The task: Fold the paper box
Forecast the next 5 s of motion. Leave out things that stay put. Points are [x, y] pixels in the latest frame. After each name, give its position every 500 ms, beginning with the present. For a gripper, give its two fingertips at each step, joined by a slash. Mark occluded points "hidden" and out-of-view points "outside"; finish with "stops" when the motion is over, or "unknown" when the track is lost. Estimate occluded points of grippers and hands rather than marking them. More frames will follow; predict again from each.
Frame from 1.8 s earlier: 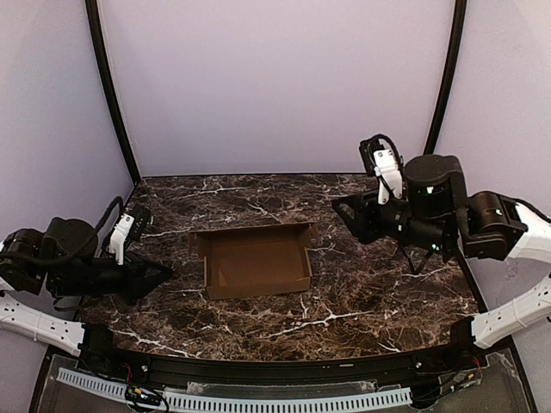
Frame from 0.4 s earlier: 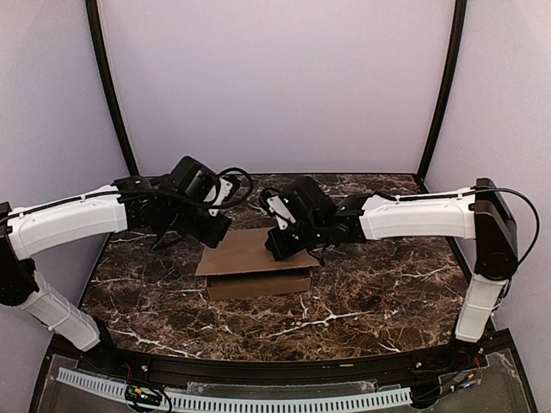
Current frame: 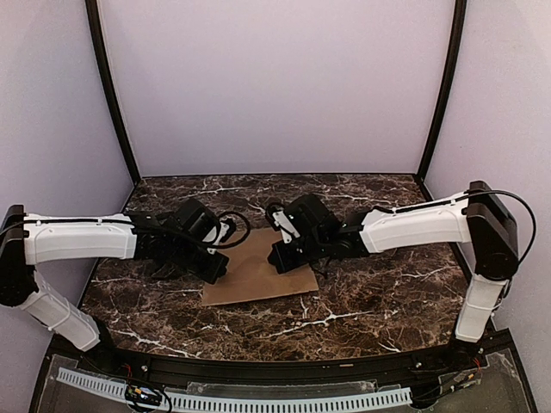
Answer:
robot's left gripper: [224, 272]/[224, 272] [228, 278]/[228, 278] [226, 273]/[226, 274] [242, 238]/[242, 238] [250, 254]/[250, 254] [204, 254]/[227, 261] [192, 304]/[214, 303] [207, 306]/[224, 302] [210, 304]/[224, 301] [208, 305]/[221, 303] [203, 301]/[218, 300]
robot's right gripper: [270, 260]/[270, 260] [268, 268]/[268, 268] [269, 266]/[270, 266] [298, 245]/[313, 240] [320, 287]/[337, 282] [315, 288]/[332, 285] [307, 289]/[323, 286] [305, 287]/[319, 285] [304, 285]/[315, 284] [302, 287]/[312, 286] [302, 286]/[311, 286]

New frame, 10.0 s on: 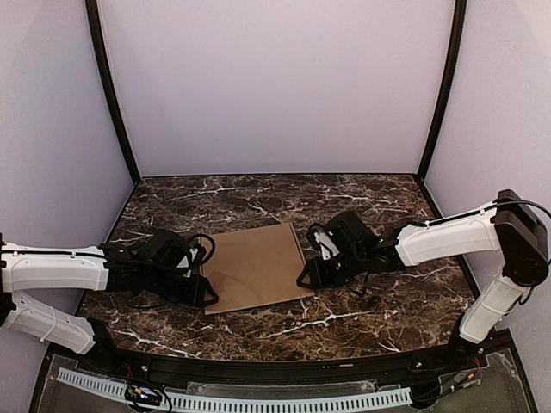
robot's left gripper: [204, 299]/[217, 299] [204, 299]/[217, 299] [204, 299]/[217, 299] [201, 298]/[215, 299] [198, 292]/[214, 294] [199, 259]/[217, 264] [211, 259]/[226, 264] [216, 264]/[229, 269] stops
robot's right gripper: [298, 283]/[310, 282] [300, 281]/[310, 281] [300, 281]/[311, 280] [299, 281]/[309, 280] [299, 280]/[309, 279] [299, 280]/[309, 279] [299, 280]/[309, 279] [299, 279]/[307, 279] [302, 278]/[304, 277] stops

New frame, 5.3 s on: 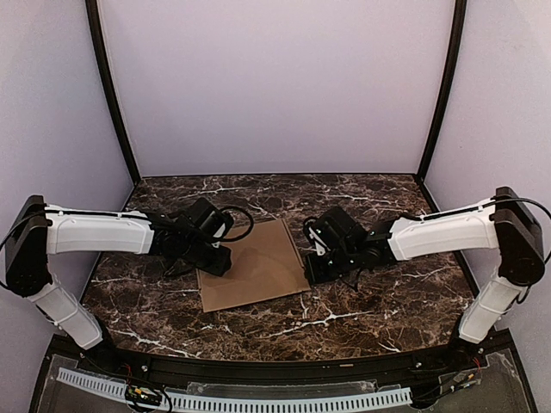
brown cardboard box: [249, 266] [249, 266] [249, 266] [249, 266] [249, 266] [250, 268] [252, 273] [253, 277] [253, 279] stops
robot's left gripper: [219, 263]/[230, 267] [219, 263]/[230, 267] [217, 262]/[233, 268] [206, 223]/[228, 230] [190, 226]/[211, 229] [194, 236]/[214, 237] [192, 251]/[207, 250] [184, 262]/[201, 261] [198, 230]/[222, 230] [211, 246]/[235, 250] [224, 252]/[239, 254]
robot's right gripper: [307, 274]/[307, 274] [299, 270]/[299, 270] [287, 273]/[293, 271] [308, 278]/[320, 274] [314, 276]/[327, 270] [306, 295]/[316, 291] [305, 294]/[316, 290] [315, 281]/[330, 271] [310, 299]/[333, 296] [295, 293]/[315, 302] [294, 289]/[311, 302]

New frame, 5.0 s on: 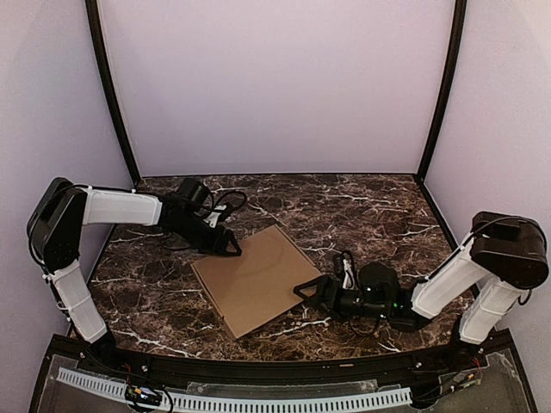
brown cardboard box: [257, 281] [274, 287] [283, 292] [286, 295] [286, 294] [284, 282] [280, 268] [273, 262] [264, 261] [258, 261] [258, 261]
robot's left gripper: [225, 253]/[239, 254] [239, 263]/[244, 262] [245, 269]/[247, 268] [248, 270]/[249, 270] [249, 271]/[249, 270] [247, 269]/[247, 269] [250, 285]/[252, 284] [248, 285]/[253, 282] [232, 263]/[242, 262] [216, 254]/[231, 255] [186, 284]/[208, 284]
robot's right gripper: [295, 290]/[312, 302] [305, 291]/[321, 304] [309, 289]/[323, 304] [310, 289]/[321, 305] [310, 287]/[320, 303] [313, 277]/[321, 290] [300, 244]/[307, 255] [280, 239]/[291, 247] [271, 257]/[290, 260] [297, 237]/[325, 229] [329, 205]/[357, 198]

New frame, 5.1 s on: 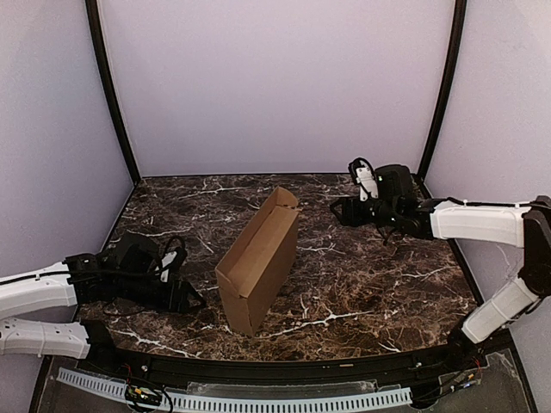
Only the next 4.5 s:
brown cardboard box: [258, 261] [258, 261] [259, 259] [262, 258] [272, 256] [282, 253] [279, 255] stops
robot's left gripper: [190, 305]/[205, 304] [224, 327]/[225, 327] [240, 321]/[240, 321] [234, 311]/[234, 311] [229, 298]/[229, 298] [230, 281]/[231, 281] [221, 270]/[221, 270] [212, 273]/[213, 273] [175, 223]/[203, 228] [184, 208]/[199, 212]
robot's right gripper: [331, 208]/[350, 204] [313, 222]/[313, 222] [295, 219]/[295, 219] [297, 234]/[297, 234] [318, 240]/[318, 240] [337, 261]/[338, 261] [334, 274]/[334, 274] [343, 273]/[344, 273] [362, 219]/[372, 217] [357, 214]/[363, 212]

